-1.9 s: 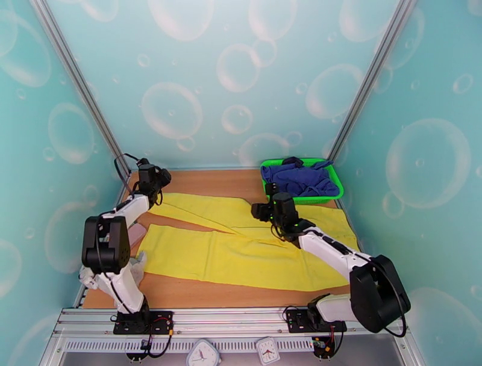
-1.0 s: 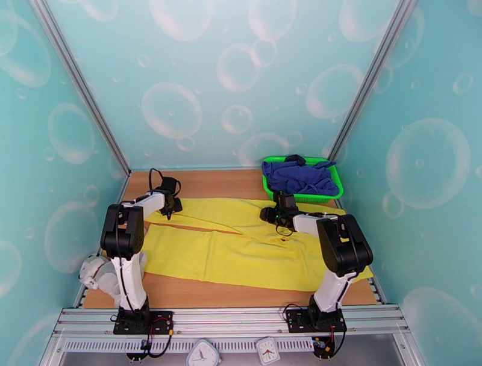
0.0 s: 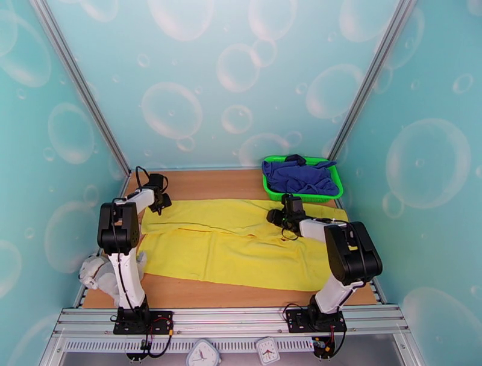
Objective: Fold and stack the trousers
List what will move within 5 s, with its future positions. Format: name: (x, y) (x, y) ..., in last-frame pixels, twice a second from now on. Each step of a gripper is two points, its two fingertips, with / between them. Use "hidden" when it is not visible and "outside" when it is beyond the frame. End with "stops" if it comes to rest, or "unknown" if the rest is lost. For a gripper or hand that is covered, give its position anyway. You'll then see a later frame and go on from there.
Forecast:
left gripper: (169, 206)/(165, 205) (166, 193)/(163, 193) (171, 193)/(168, 192) (198, 227)/(196, 223) (189, 246)/(187, 242) (187, 233)/(184, 228) (175, 189)/(168, 187) (165, 183)/(156, 183) (161, 185)/(154, 186) (160, 186)/(156, 186) (164, 185)/(162, 184)
right gripper: (268, 220)/(269, 216) (272, 220)/(273, 216) (276, 221)/(278, 217) (296, 233)/(299, 228) (302, 241)/(306, 237) (306, 253)/(315, 250) (299, 235)/(307, 230) (294, 229)/(299, 223) (292, 230)/(297, 223) (287, 226)/(292, 219) (274, 230)/(278, 223)

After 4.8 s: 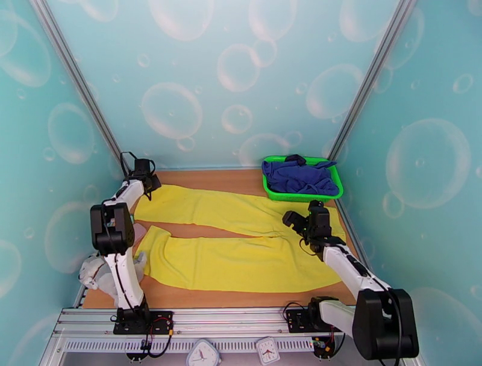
left gripper: (159, 187)/(157, 187) (168, 182)/(166, 181) (169, 186)/(166, 185) (168, 186)/(165, 186) (167, 187)/(164, 186) (165, 187)/(163, 186) (163, 188)/(161, 187) stops
right gripper: (285, 224)/(289, 217) (264, 242)/(267, 234) (264, 247)/(266, 243) (276, 239)/(278, 235) (288, 231)/(291, 227) (300, 224)/(303, 220) (313, 219)/(316, 215) (325, 215)/(329, 210) (333, 211)/(338, 207) stops

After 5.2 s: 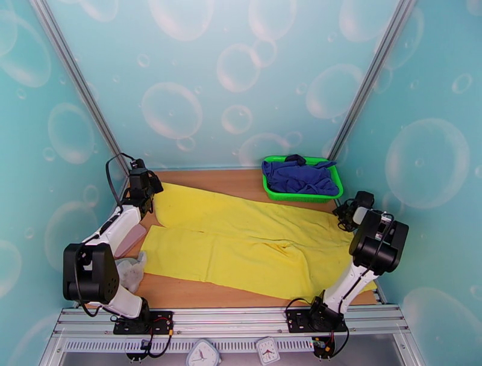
yellow trousers: (260, 244) (258, 246) (258, 245) (256, 240) (252, 234) (248, 229) (248, 230) (249, 232) (250, 234) (251, 239) (251, 242)
left gripper: (161, 190)/(159, 189) (163, 190)/(160, 189) (159, 191)/(157, 190) (146, 191)/(144, 190) (143, 193)/(141, 192) (139, 195)/(138, 193) (140, 203)/(138, 202) (140, 211)/(138, 209) (140, 217)/(139, 216) (141, 225)/(139, 224) (139, 231)/(137, 230)
right gripper: (334, 214)/(337, 210) (327, 222)/(330, 220) (330, 221)/(332, 220) (333, 211)/(335, 209) (339, 205)/(341, 203) (345, 200)/(347, 198) (347, 200)/(349, 198) (349, 202)/(350, 200) (351, 204)/(353, 202) (352, 214)/(353, 212) (354, 223)/(355, 221)

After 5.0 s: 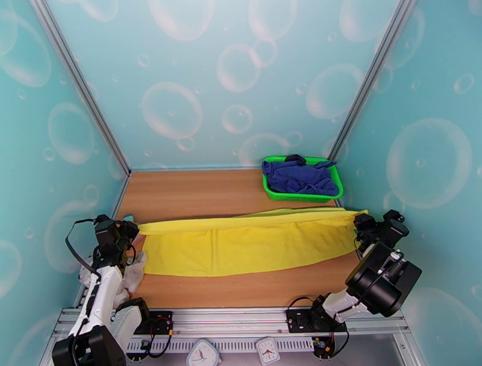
yellow trousers: (251, 242) (252, 244) (253, 245) (254, 245) (255, 246) (254, 235) stops
left gripper: (139, 231)/(137, 230) (139, 234)/(137, 233) (158, 230)/(157, 227) (178, 226)/(176, 221) (191, 234)/(189, 230) (190, 218)/(187, 214) (189, 214)/(187, 210) (189, 220)/(187, 214) (189, 223)/(187, 217) (190, 222)/(188, 217) (206, 222)/(206, 216)
right gripper: (354, 223)/(355, 221) (357, 229)/(359, 227) (331, 218)/(334, 214) (306, 208)/(310, 202) (254, 230)/(255, 225) (250, 222)/(251, 218) (242, 225)/(242, 220) (235, 233)/(234, 227) (235, 236)/(233, 232) (236, 243)/(234, 239) (235, 251)/(233, 247)

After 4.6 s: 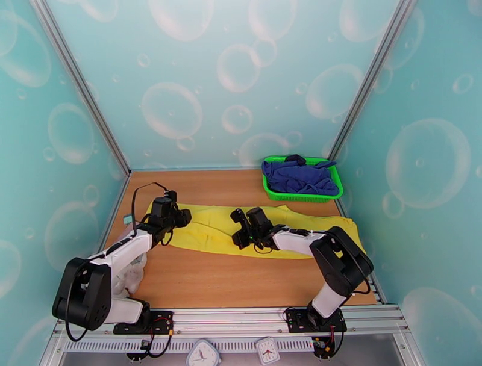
left gripper: (190, 222)/(188, 217) (210, 222)/(210, 216) (200, 241)/(199, 235) (196, 251)/(196, 246) (215, 246)/(217, 241) (212, 256)/(215, 251) stops
right gripper: (236, 244)/(234, 240) (234, 253)/(233, 249) (252, 247)/(252, 242) (263, 245)/(263, 239) (256, 253)/(256, 245) (254, 258)/(253, 251) (255, 258)/(254, 251) (255, 259)/(255, 249) (255, 256)/(254, 244) stops

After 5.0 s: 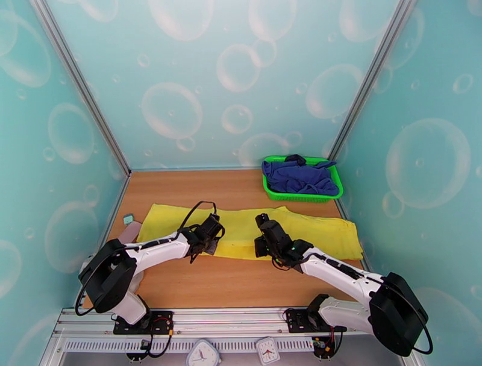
left gripper: (211, 255)/(213, 251) (211, 255)/(213, 252) (211, 256)/(213, 252) (211, 255)/(213, 251) (214, 258)/(219, 252) (219, 261)/(225, 252) (217, 257)/(223, 245) (214, 263)/(222, 249) (207, 256)/(212, 246) (198, 238)/(198, 232) (192, 227)/(190, 223)
right gripper: (257, 256)/(256, 244) (257, 256)/(256, 244) (258, 255)/(257, 244) (259, 255)/(258, 243) (259, 255)/(259, 243) (260, 255)/(259, 243) (260, 255)/(259, 243) (261, 261)/(260, 249) (270, 259)/(270, 249) (283, 249)/(285, 242) (291, 243)/(294, 239)

